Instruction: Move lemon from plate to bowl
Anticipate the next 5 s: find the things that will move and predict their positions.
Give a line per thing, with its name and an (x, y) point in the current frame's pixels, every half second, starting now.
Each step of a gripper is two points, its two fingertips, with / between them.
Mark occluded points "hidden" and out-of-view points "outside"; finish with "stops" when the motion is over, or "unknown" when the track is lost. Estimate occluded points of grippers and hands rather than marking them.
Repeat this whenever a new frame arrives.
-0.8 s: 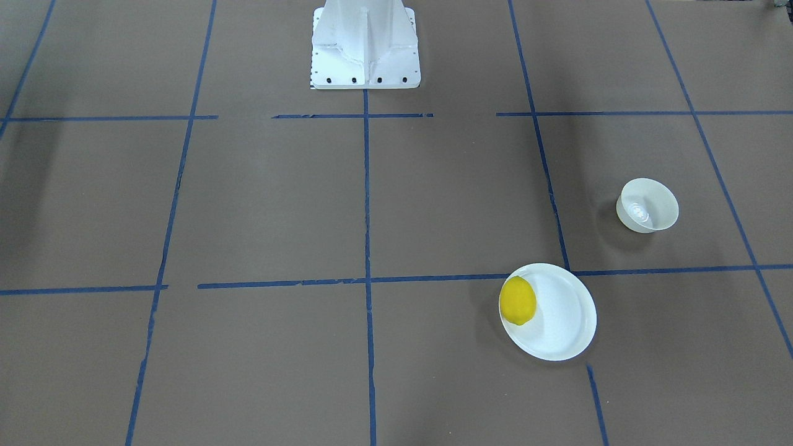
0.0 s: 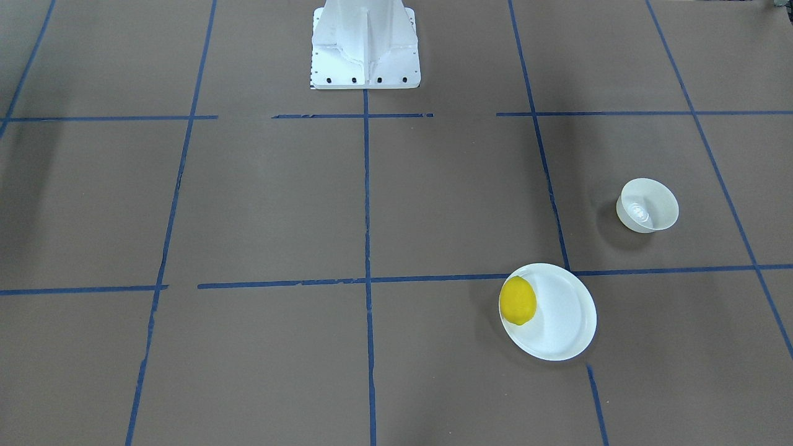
yellow lemon: (518, 301) (518, 301) (518, 301) (518, 301) (518, 301) (521, 303) (527, 308) (533, 312) (590, 294) (658, 269) (671, 242)
robot's left gripper: outside outside outside/(738, 221) (642, 257)/(591, 255) (568, 287)/(522, 289) (541, 299)/(497, 299) (531, 304)/(497, 303) (540, 309)/(507, 308) (588, 316)/(553, 316) (675, 267)/(637, 263) (717, 198)/(679, 192)

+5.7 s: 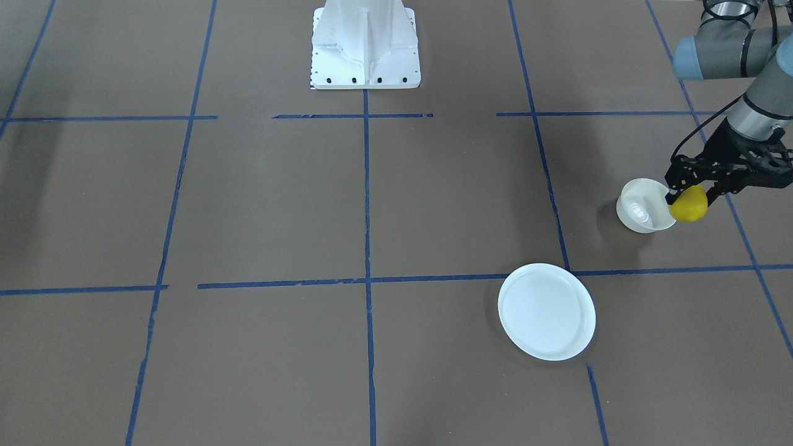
yellow lemon: (689, 203) (669, 201) (657, 202) (647, 203) (641, 204) stops
robot's left gripper: (699, 206)/(667, 202) (678, 204)/(647, 200) (675, 203)/(643, 199) (678, 200)/(637, 194) (714, 196)/(671, 187) outside/(782, 164) outside stops

